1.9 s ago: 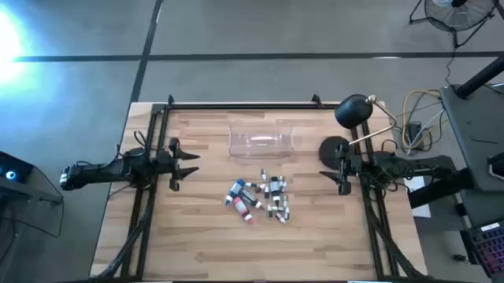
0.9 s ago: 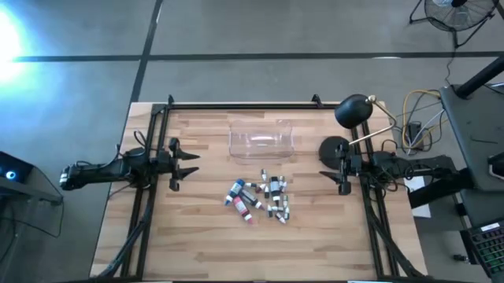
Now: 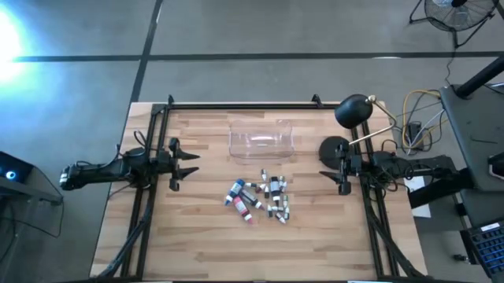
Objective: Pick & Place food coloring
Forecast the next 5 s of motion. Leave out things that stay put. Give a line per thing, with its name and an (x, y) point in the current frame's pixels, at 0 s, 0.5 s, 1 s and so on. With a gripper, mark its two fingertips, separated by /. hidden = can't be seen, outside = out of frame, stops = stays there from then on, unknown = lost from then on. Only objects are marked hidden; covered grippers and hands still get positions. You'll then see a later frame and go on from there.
robot's right gripper: (319, 172)/(319, 160) (319, 172)/(319, 160) (319, 171)/(318, 161) (320, 161)/(318, 160) (320, 161)/(316, 162) (307, 179)/(309, 178) (294, 191)/(301, 190) (287, 200)/(297, 200) (281, 202)/(292, 202) (283, 203)/(290, 203) (286, 201)/(289, 201)

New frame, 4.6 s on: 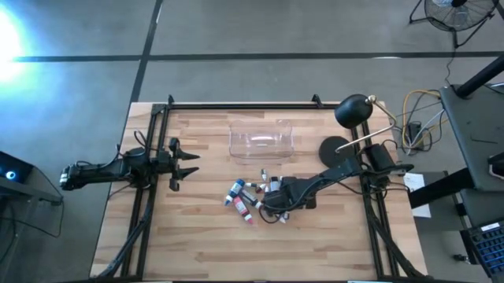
robot's left gripper: (200, 159)/(200, 168) (200, 159)/(200, 168) (200, 159)/(200, 168) (200, 159)/(200, 168) (200, 159)/(200, 168) (200, 158)/(200, 168) (200, 161)/(199, 166) (197, 149)/(197, 149) stops
robot's right gripper: (284, 203)/(290, 203) (285, 196)/(288, 196) (279, 150)/(282, 150) (277, 143)/(280, 143) (272, 145)/(283, 142) (276, 173)/(286, 166) (291, 186)/(302, 183) (285, 187)/(297, 186) (286, 188)/(297, 189) (276, 187)/(286, 189) (278, 189)/(288, 190)

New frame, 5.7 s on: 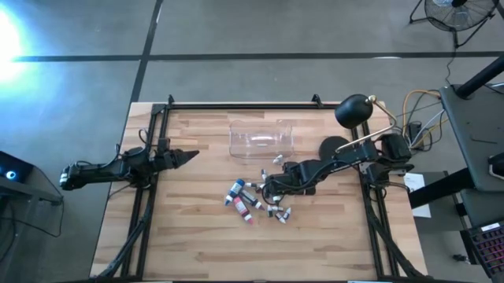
blue food coloring bottle: (235, 191) (235, 191) (235, 191) (235, 191) (235, 191) (235, 191) (235, 191) (234, 190) (232, 184) (230, 180) hidden
robot's left gripper: (199, 153)/(199, 154) (201, 159)/(201, 159) (203, 167)/(205, 170) (208, 185)/(213, 190) (221, 202)/(226, 208) (225, 198)/(231, 202) (227, 192)/(233, 196) (227, 193)/(232, 198) (228, 197)/(231, 200) (214, 163)/(217, 167) (214, 154)/(214, 159)
robot's right gripper: (278, 190)/(288, 190) (278, 191)/(289, 191) (284, 193)/(294, 190) (294, 191)/(303, 187) (297, 188)/(305, 182) (301, 185)/(309, 179) stops

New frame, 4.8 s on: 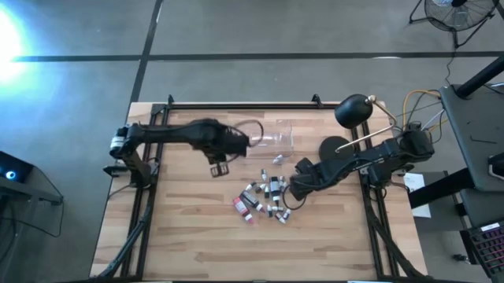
robot's left gripper: (216, 148)/(217, 153) (200, 172)/(197, 176) (181, 168)/(178, 172) (171, 163)/(168, 167) (171, 161)/(168, 166) (176, 161)/(173, 167) (177, 161)/(174, 167) (187, 164)/(185, 171) (184, 165)/(188, 171) (177, 165)/(183, 168) (176, 166)/(182, 169)

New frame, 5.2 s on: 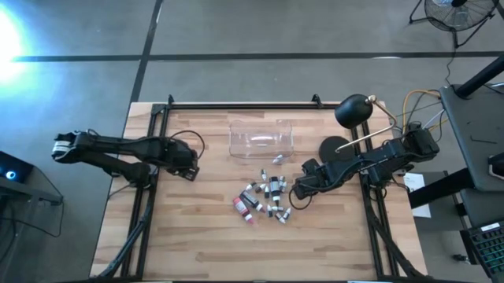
robot's left gripper: (180, 165)/(186, 168) (181, 165)/(187, 168) (182, 162)/(188, 165) (181, 164)/(187, 167) (185, 163)/(189, 165) (219, 131)/(223, 134) (237, 121)/(240, 124) (236, 129)/(239, 133) (234, 127)/(237, 131) (232, 122)/(236, 129) (222, 157)/(225, 165)
robot's right gripper: (305, 185)/(314, 180) (305, 183)/(314, 179) (305, 183)/(314, 178) (305, 183)/(314, 178) (305, 183)/(314, 178) (308, 186)/(317, 181) (309, 189)/(318, 186) (310, 189)/(320, 187) (311, 189)/(321, 187) (305, 193)/(314, 188) (300, 210)/(302, 199)

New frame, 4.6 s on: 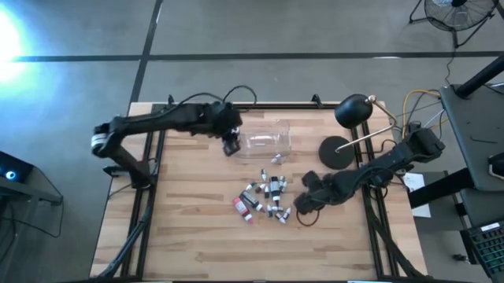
pink food coloring bottle: (243, 209) (243, 209) (243, 209) (243, 209) (243, 209) hidden hidden hidden (217, 173) (207, 165) (209, 166)
robot's left gripper: (232, 127)/(235, 134) (219, 165)/(222, 172) (223, 184)/(224, 192) (235, 200)/(232, 207) (252, 214)/(247, 221) (251, 215)/(246, 220) (250, 211)/(247, 215) (249, 179)/(252, 184) (219, 164)/(224, 167) (207, 156)/(211, 157) (209, 157)/(214, 159)
robot's right gripper: (301, 199)/(308, 192) (298, 211)/(300, 201) (285, 213)/(287, 202) (283, 216)/(287, 206) (288, 222)/(294, 213) (290, 224)/(296, 214) (290, 221)/(296, 211) (291, 206)/(299, 198) (293, 199)/(300, 191) (291, 186)/(298, 179) (291, 184)/(298, 177)

